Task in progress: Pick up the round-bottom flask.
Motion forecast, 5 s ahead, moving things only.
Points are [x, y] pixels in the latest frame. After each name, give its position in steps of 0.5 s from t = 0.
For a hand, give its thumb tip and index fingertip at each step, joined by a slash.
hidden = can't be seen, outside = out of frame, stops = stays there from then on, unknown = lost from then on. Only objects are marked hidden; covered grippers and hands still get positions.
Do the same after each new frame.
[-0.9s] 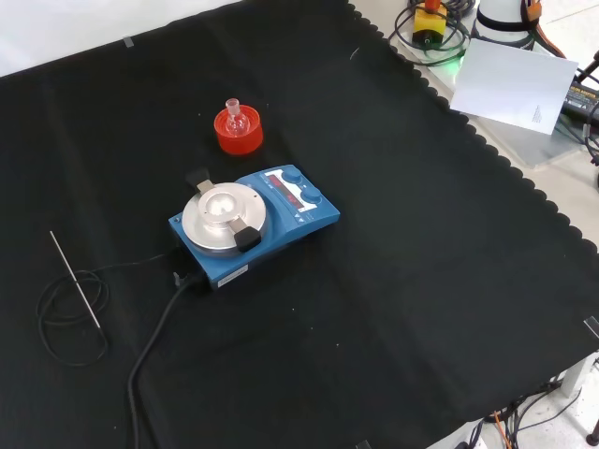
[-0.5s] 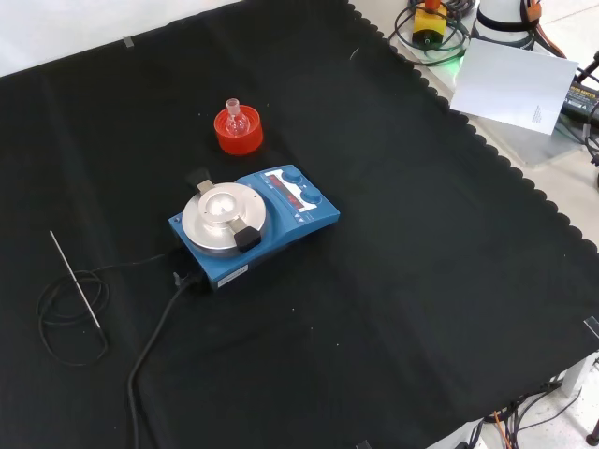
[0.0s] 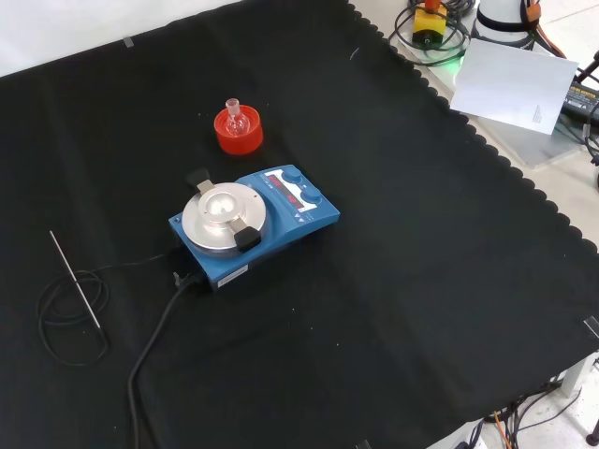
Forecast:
white five-fingered robot hand: outside outside [260, 10]/[215, 0] [251, 26]/[206, 15] [235, 53]/[191, 41] [235, 74]/[193, 63] [236, 94]/[195, 85] [238, 108]/[198, 100] [241, 111]/[202, 102] [244, 112]/[208, 104] [244, 112]/[217, 105]

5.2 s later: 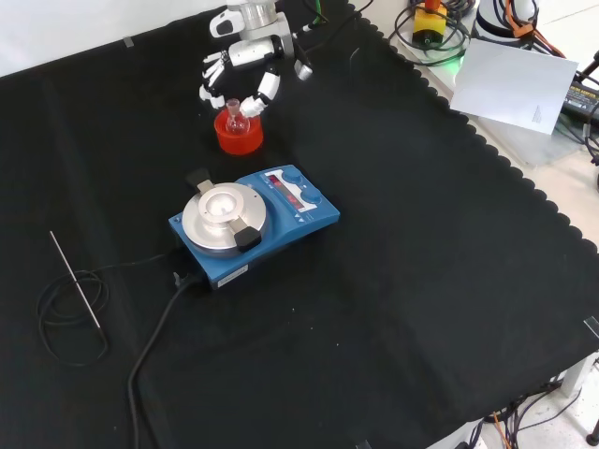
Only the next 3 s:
small glass round-bottom flask: [237, 120] [237, 120] [237, 121] [235, 119] [231, 111] [230, 99] [230, 92]
white five-fingered robot hand: [244, 112]/[221, 105] [244, 113]/[222, 105] [243, 114]/[224, 106] [243, 113]/[226, 104] [241, 105]/[226, 96] [241, 92]/[224, 83] [241, 84]/[224, 75]

